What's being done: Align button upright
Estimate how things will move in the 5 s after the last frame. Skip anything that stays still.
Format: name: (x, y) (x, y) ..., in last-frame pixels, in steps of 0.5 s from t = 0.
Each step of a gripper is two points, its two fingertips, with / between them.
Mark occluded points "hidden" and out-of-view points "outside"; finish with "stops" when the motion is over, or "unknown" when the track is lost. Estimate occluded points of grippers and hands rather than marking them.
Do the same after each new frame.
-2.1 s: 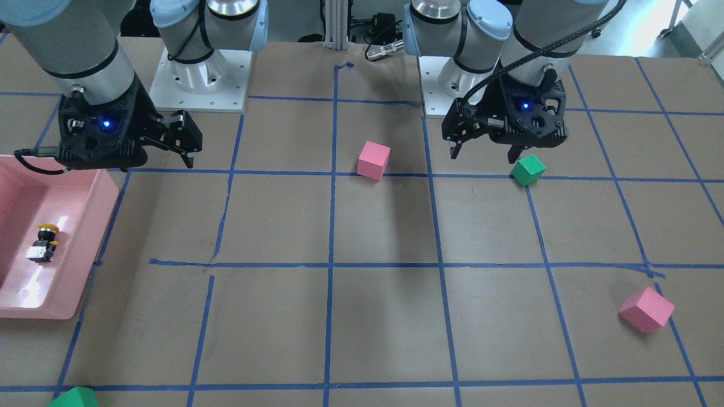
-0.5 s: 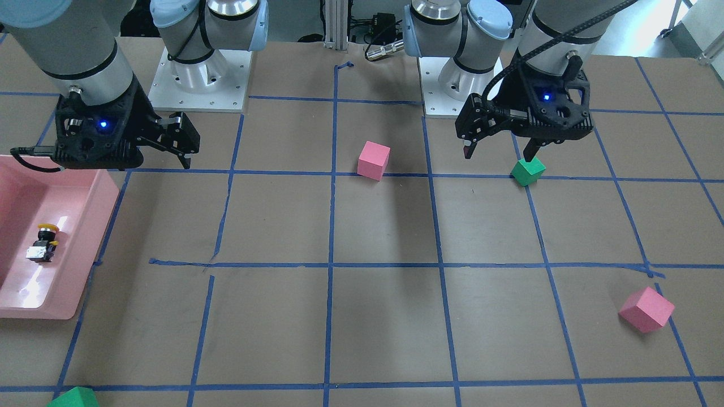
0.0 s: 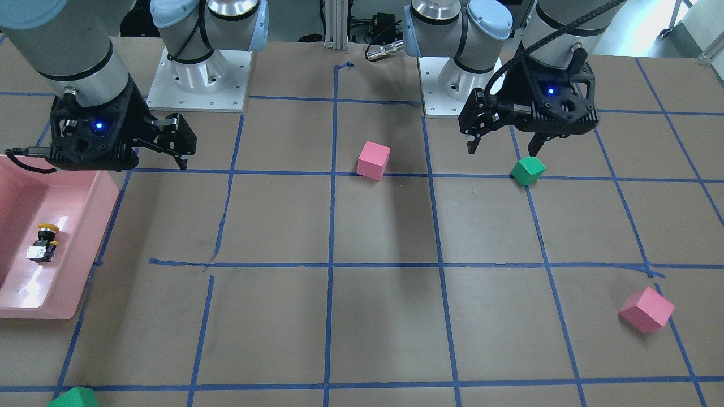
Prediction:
yellow-capped push button: (43, 244) (43, 244) (43, 244) (43, 244) (43, 244) (43, 244) (43, 244) (43, 244) (42, 244) (27, 241) (12, 237)
robot's right gripper: (183, 165)/(124, 166) (164, 171)/(104, 172) (68, 193)/(12, 192) (27, 221)/outside (41, 240)/outside (53, 242)/(9, 230) (51, 238)/(9, 228) (58, 239)/(16, 233) (58, 238)/(31, 234) (39, 236)/(23, 234) (10, 229)/outside

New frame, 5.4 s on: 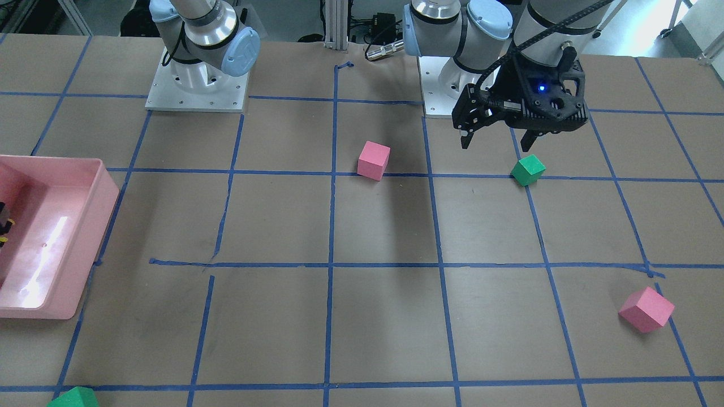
yellow-capped push button: (1, 235) (98, 261) (195, 287) (260, 300) (296, 301) (332, 302) (339, 302) stops
robot's left gripper: (520, 148)/(466, 146) (520, 148)/(466, 146) (520, 148)/(466, 146) (520, 148)/(466, 146) (520, 148)/(465, 146) (517, 147)/(463, 146) (504, 153)/(452, 154) (490, 171)/(439, 171) (470, 192)/(422, 192) (440, 204)/(394, 205) (408, 228)/(365, 227)
robot's right gripper: (7, 227)/outside (66, 235)/(46, 236) (228, 271)/(210, 274) (319, 292)/(303, 295) (344, 294)/(329, 296) (347, 290)/(332, 293) (345, 287)/(329, 290) (355, 275)/(313, 283) (298, 266)/(250, 277) (168, 218)/(109, 230) (125, 203)/(63, 212)

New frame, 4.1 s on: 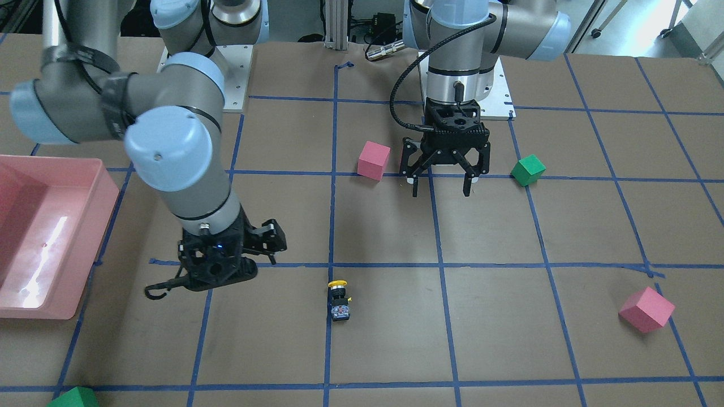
yellow-capped push button: (339, 302) (339, 302) (339, 302) (339, 302) (339, 302) (339, 302) (339, 302) (339, 302) (338, 301) (333, 294) (332, 274)
robot's left gripper: (464, 195)/(417, 195) (432, 209)/(387, 210) (400, 233)/(357, 231) (371, 253)/(329, 252) (357, 275)/(317, 274) (355, 281)/(317, 280) (353, 286)/(316, 285) (350, 290)/(322, 289) (344, 291)/(325, 290) (340, 285)/(320, 284) (338, 262)/(319, 260)
robot's right gripper: (271, 259)/(220, 271) (148, 209)/(88, 220) (124, 204)/(61, 213) (132, 205)/(70, 212) (175, 190)/(114, 194) (186, 176)/(126, 180) (199, 172)/(140, 177) (185, 173)/(124, 175) (180, 173)/(118, 175) (194, 173)/(134, 177) (196, 173)/(136, 178)

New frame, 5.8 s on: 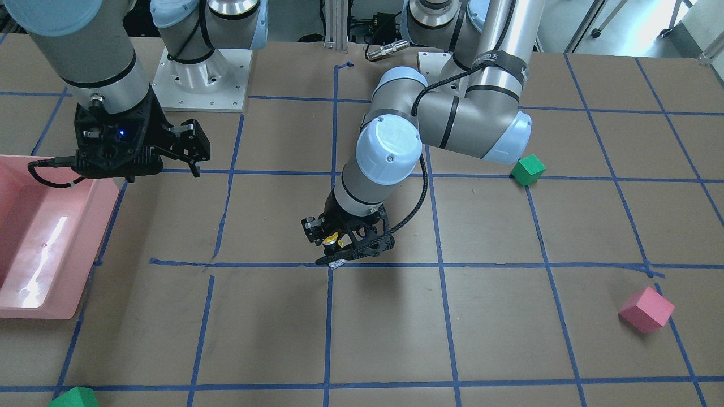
robot's left gripper: (334, 237)/(318, 243) (328, 243)/(314, 253) (333, 248)/(320, 258) (331, 246)/(319, 257) (345, 240)/(316, 262) (385, 234)/(346, 250) (448, 188)/(396, 192) (492, 166)/(437, 163) (506, 174)/(450, 170) (502, 165)/(446, 157) (502, 163)/(446, 155)

